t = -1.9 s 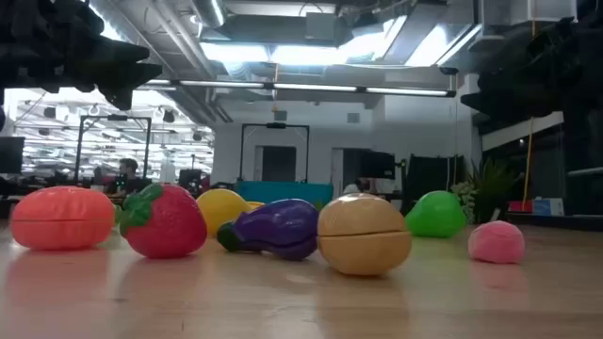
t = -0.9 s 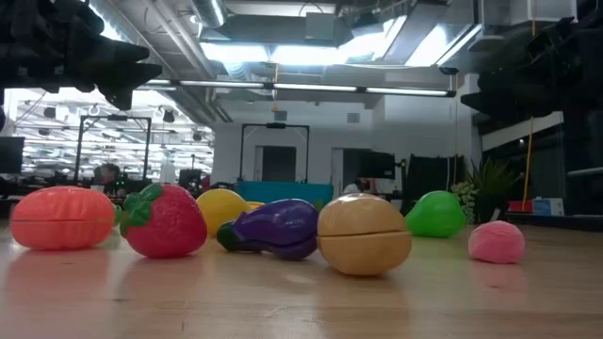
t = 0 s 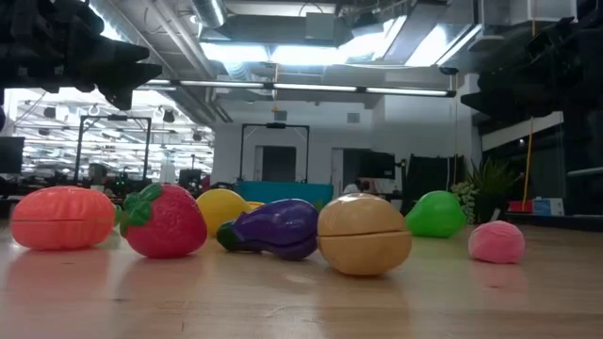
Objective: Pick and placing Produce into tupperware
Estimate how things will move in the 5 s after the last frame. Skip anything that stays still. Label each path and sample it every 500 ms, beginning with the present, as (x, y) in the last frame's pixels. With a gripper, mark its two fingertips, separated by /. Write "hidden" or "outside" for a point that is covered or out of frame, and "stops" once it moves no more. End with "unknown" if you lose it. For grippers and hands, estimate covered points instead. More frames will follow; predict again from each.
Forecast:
robot's left gripper: (162, 72)/(150, 57) (162, 72)/(150, 57) (162, 72)/(150, 57) (162, 72)/(150, 58) (169, 80)/(163, 69) (172, 70)/(168, 61) (194, 82)/(192, 75) (208, 94)/(203, 88) (201, 110)/(195, 103) stops
robot's right gripper: (478, 84)/(461, 101) (478, 84)/(461, 101) (478, 84)/(461, 101) (478, 83)/(460, 99) (478, 83)/(460, 99) (479, 55)/(461, 77) (445, 65)/(433, 83) (416, 76)/(407, 90) (420, 93)/(408, 109) (428, 116)/(413, 131) (442, 153)/(426, 164)

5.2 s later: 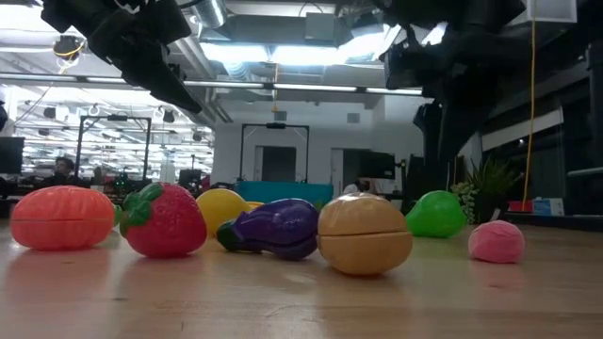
green toy pear: (436, 215) (436, 215) (436, 215) (437, 215) (437, 215) (440, 214) (416, 129) (430, 98) (445, 77) (461, 69) (478, 60)
robot's right gripper: (445, 165)/(430, 175) (447, 206)/(434, 209) (434, 229)/(423, 229) (443, 232)/(431, 230) (437, 231)/(428, 230) (443, 227)/(438, 226) (413, 133)/(410, 139) (421, 80)/(422, 89) (437, 74)/(434, 88) (462, 60)/(449, 77) (487, 46)/(463, 65)

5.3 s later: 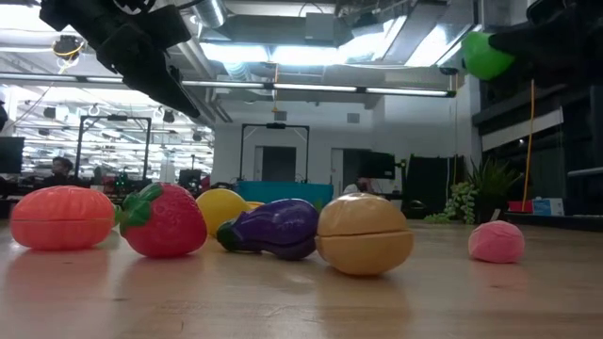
green toy pear: (488, 56) (462, 77) (426, 100) (384, 114) (341, 126) (313, 142) (306, 162) (301, 174) hidden hidden hidden
robot's left gripper: (198, 117)/(193, 113) (199, 117)/(194, 114) (199, 118)/(196, 117) (201, 122)/(198, 119) (188, 111)/(184, 107) (187, 116)/(183, 113) (187, 118)/(183, 114) (186, 119)/(182, 116) (186, 119)/(182, 116) (185, 121)/(182, 118) (184, 124)/(180, 121)
robot's right gripper: (488, 43)/(463, 62) (446, 75)/(440, 88) (416, 97)/(413, 109) (363, 108)/(360, 118) (324, 124)/(324, 133) (306, 137)/(307, 145) (299, 155)/(300, 161) (298, 178)/(300, 184) (296, 179)/(298, 185) (296, 190)/(298, 196) (296, 189)/(299, 195)

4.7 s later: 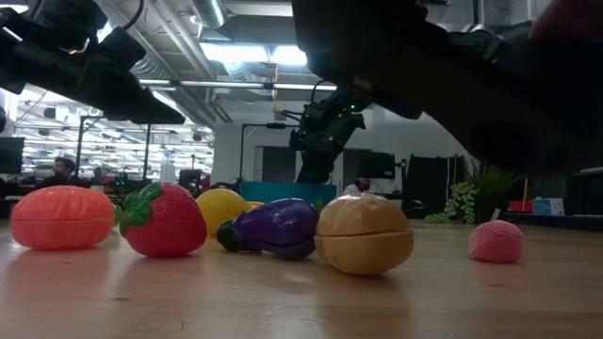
robot's right gripper: (295, 188)/(297, 194) (299, 188)/(301, 194) (304, 127)/(305, 140) (325, 103)/(325, 117) (378, 87)/(370, 102) (399, 106)/(387, 124) (392, 116)/(383, 133) (388, 158)/(380, 167) (378, 179)/(368, 183) (380, 208)/(371, 209) (377, 220)/(368, 220)

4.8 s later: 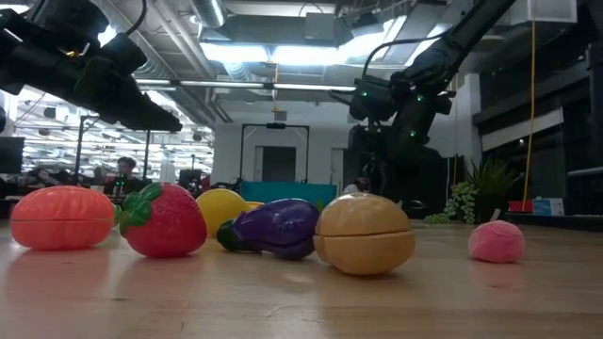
robot's right gripper: (376, 217)/(367, 217) (375, 220)/(369, 220) (374, 219)/(370, 220) (371, 217)/(370, 218) (368, 216)/(366, 217) (342, 197)/(338, 204) (313, 163)/(305, 168) (293, 177)/(287, 181) (291, 199)/(283, 203) (283, 217)/(276, 218) (282, 223)/(276, 223)

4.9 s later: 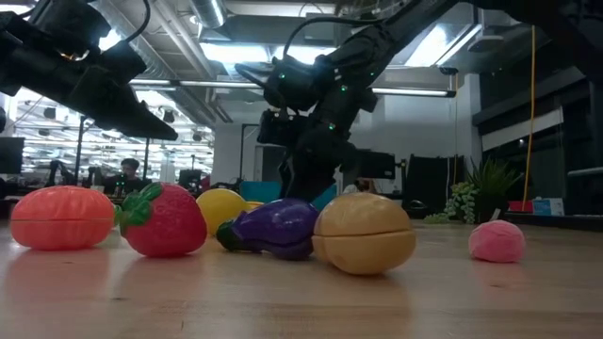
small red toy fruit: hidden hidden hidden (311, 148) (358, 141) (393, 137) (400, 95) (385, 90) (365, 97) (346, 104) (335, 122)
robot's right gripper: (282, 221)/(276, 221) (282, 223)/(279, 223) (296, 226)/(293, 226) (303, 160)/(300, 162) (352, 130)/(351, 132) (389, 144)/(388, 146) (391, 89)/(388, 94) (406, 71)/(399, 76) (393, 79)/(387, 83) (344, 96)/(341, 99) (331, 122)/(334, 124)

